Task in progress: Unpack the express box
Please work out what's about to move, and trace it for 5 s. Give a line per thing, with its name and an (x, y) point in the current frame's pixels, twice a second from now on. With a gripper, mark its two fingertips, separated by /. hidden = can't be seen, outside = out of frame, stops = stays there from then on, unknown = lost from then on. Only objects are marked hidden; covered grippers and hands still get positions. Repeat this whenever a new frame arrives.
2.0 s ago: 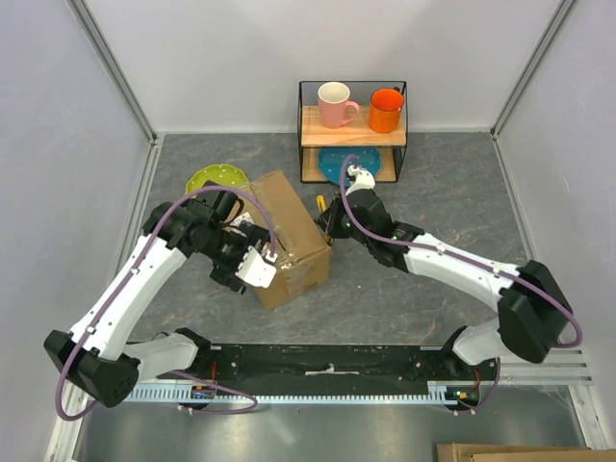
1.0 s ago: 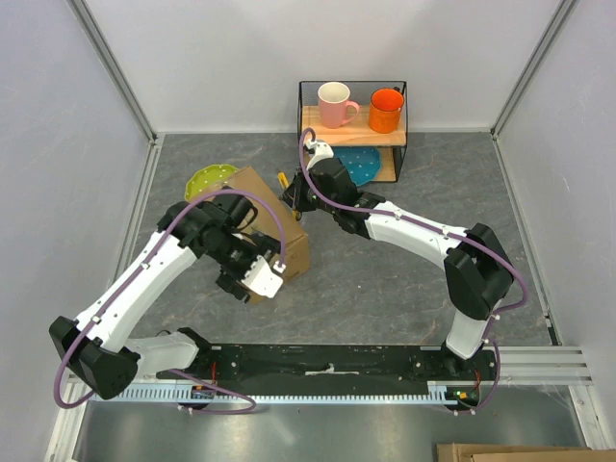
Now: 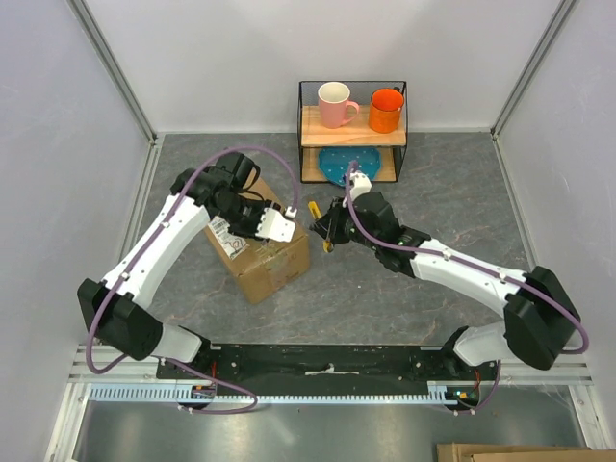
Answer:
brown cardboard box: (253, 238) (254, 236) (254, 235) (253, 235) (248, 236) (248, 234) (251, 232) (254, 237) (275, 249) stops
yellow utility knife: (321, 226) (315, 261) (307, 280) (299, 288) (298, 284) (319, 228) (312, 231) (306, 252) (334, 283) hidden hidden
robot's left gripper: (264, 221)/(259, 235) (263, 219)/(260, 227) (265, 222)/(265, 223) (260, 226)/(260, 226) (247, 227)/(247, 227) (235, 200)/(238, 207) (194, 241)/(201, 247) (202, 250)/(207, 256) (226, 239)/(230, 247) (230, 224)/(240, 236) (236, 230)/(246, 242)
robot's right gripper: (313, 226)/(315, 226) (314, 263)/(316, 262) (295, 289)/(296, 289) (292, 291)/(294, 290) (289, 287)/(291, 286) (311, 228)/(313, 228) (308, 232)/(311, 231) (297, 252)/(300, 251) (328, 284)/(331, 283) (298, 317)/(300, 314) (290, 314)/(290, 310)

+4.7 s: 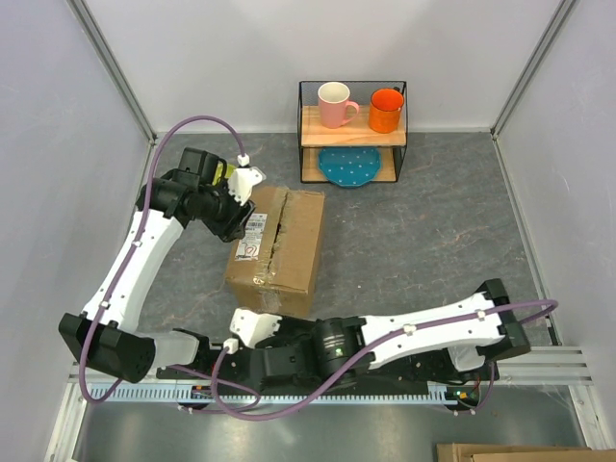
yellow utility knife: hidden (283, 315) (284, 311) (285, 306) (286, 301) (286, 300) (287, 299) (287, 298) (285, 298) (282, 296) (272, 295)
robot's left gripper: (234, 224)/(244, 236) (237, 231)/(247, 242) (239, 232)/(247, 242) (241, 237)/(250, 248) (239, 243)/(248, 254) (240, 245)/(248, 257) (241, 247)/(249, 258) (247, 250)/(254, 260) (251, 253)/(257, 263) stops
robot's right gripper: (294, 322)/(295, 319) (289, 309)/(290, 306) (283, 304)/(284, 300) (289, 298)/(290, 295) (291, 299)/(292, 295) (294, 297)/(294, 294) (294, 296)/(295, 293) (294, 295)/(295, 292) (291, 293)/(292, 290) (288, 291)/(288, 288) (277, 290)/(278, 287)

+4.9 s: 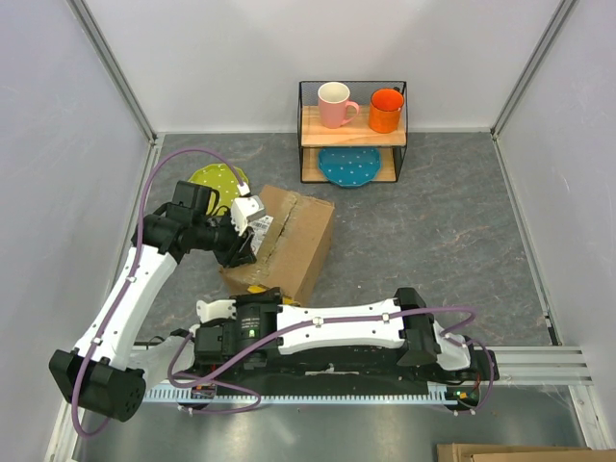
brown cardboard box: (278, 251) (276, 251) (276, 251) (276, 251) (276, 251) (272, 249) (269, 248) (269, 260) (269, 268) (267, 267) (261, 264)
yellow utility knife: (272, 295) (266, 292) hidden hidden (387, 249) stops
robot's left gripper: (253, 254)/(257, 260) (257, 260)/(260, 266) (256, 260)/(259, 266) (253, 250)/(257, 258) (259, 232)/(270, 248) (267, 220)/(284, 247) (269, 212)/(286, 239) (271, 246)/(280, 274) (261, 229)/(274, 258) (260, 226)/(273, 254) (244, 205)/(253, 229)
robot's right gripper: (278, 290)/(278, 287) (269, 286)/(270, 283) (280, 290)/(282, 287) (377, 242)/(380, 242) (361, 233)/(388, 239) (336, 203)/(361, 208) (319, 191)/(341, 193) (298, 194)/(316, 193) (301, 219)/(317, 214) (301, 229)/(314, 224) (292, 229)/(304, 224)

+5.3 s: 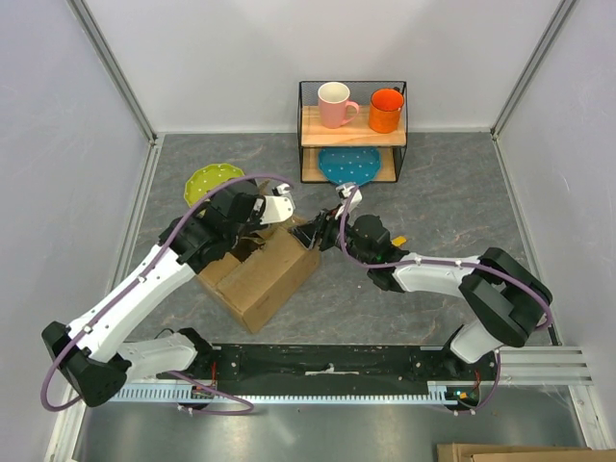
brown cardboard box: (258, 264) (254, 272) (261, 279) (267, 285) (269, 287) (270, 289) (270, 290) (268, 287) (267, 284) (268, 274) (272, 270)
robot's left gripper: (225, 190)/(235, 213) (201, 197)/(214, 217) (229, 225)/(241, 246) (213, 187)/(234, 211) (228, 212)/(242, 239) (233, 242)/(246, 266) (242, 255)/(253, 277) (254, 259)/(254, 259) (246, 242)/(246, 242) (252, 233)/(252, 233) (253, 227)/(253, 227)
robot's right gripper: (291, 231)/(304, 227) (298, 247)/(310, 242) (305, 257)/(320, 247) (289, 257)/(299, 234) (284, 287)/(287, 263) (281, 293)/(282, 263) (278, 303)/(272, 273) (282, 307)/(274, 281) (277, 304)/(271, 292) (274, 298)/(274, 298) (285, 343)/(283, 322)

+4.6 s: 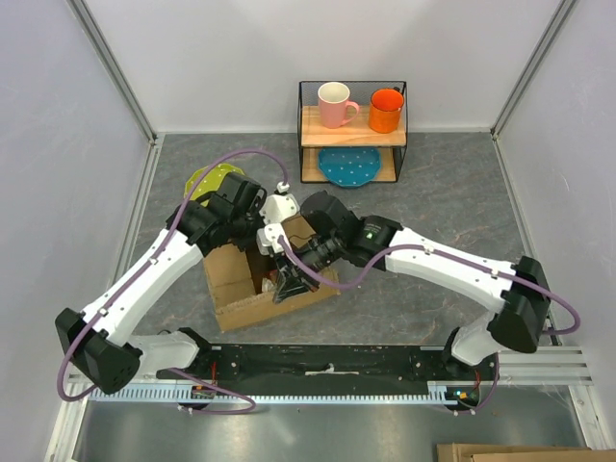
brown cardboard box: (268, 271) (273, 269) (268, 267) (261, 275) (264, 294) stops
orange snack packet: (272, 282) (273, 275) (265, 267) (256, 273) (264, 294) stops
black rectangular case: hidden (292, 279) (284, 275) (278, 280) (288, 300) hidden (288, 300) hidden hidden (288, 300) (289, 299)
robot's left gripper: (252, 232)/(252, 232) (254, 225)/(254, 225) (241, 222)/(241, 222) (231, 233)/(231, 233) (241, 246)/(241, 246) stops
robot's right gripper: (274, 300)/(274, 300) (293, 354)/(292, 327) (289, 326)/(299, 295) (282, 312)/(290, 300) (251, 277)/(284, 252) (276, 284)/(299, 266) (310, 254)/(344, 239) (279, 279)/(309, 261) (276, 281)/(302, 264) (303, 266)/(334, 249) (326, 255)/(359, 242)

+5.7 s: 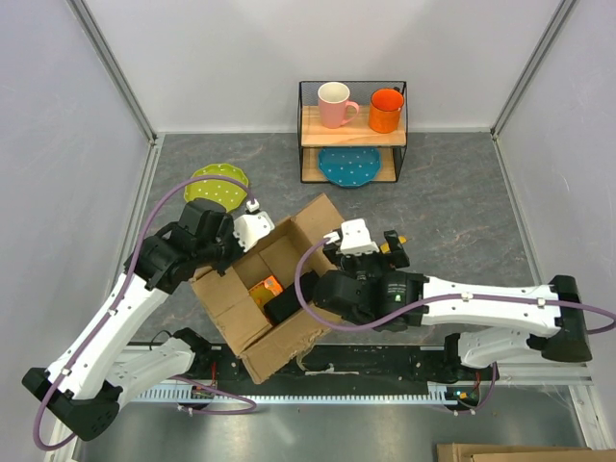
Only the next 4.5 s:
brown cardboard box: (270, 292) (269, 300) (267, 313) (268, 305) (270, 298) (270, 298) (270, 307) stops
orange snack packet: (266, 296) (263, 302) (258, 312) (256, 300) (253, 287) (253, 286) (254, 301) (255, 310) hidden (261, 301)
black rectangular case: (292, 297) (290, 306) (288, 319) (284, 307) (280, 295) (280, 294) (284, 307) (287, 316) hidden hidden
robot's left gripper: (240, 252)/(240, 252) (239, 256)/(239, 256) (241, 260)/(241, 260) (245, 259)/(245, 259) (243, 243)/(243, 243) (245, 245)/(245, 245) (243, 255)/(243, 255) (247, 260)/(247, 260) stops
robot's right gripper: (355, 238)/(393, 230) (362, 248)/(362, 248) (340, 259)/(340, 259) (319, 266)/(319, 266) (332, 232)/(352, 222) (271, 292)/(286, 265) (268, 310)/(281, 275) (271, 321)/(277, 286) (276, 325)/(278, 295) (285, 307)/(286, 301)

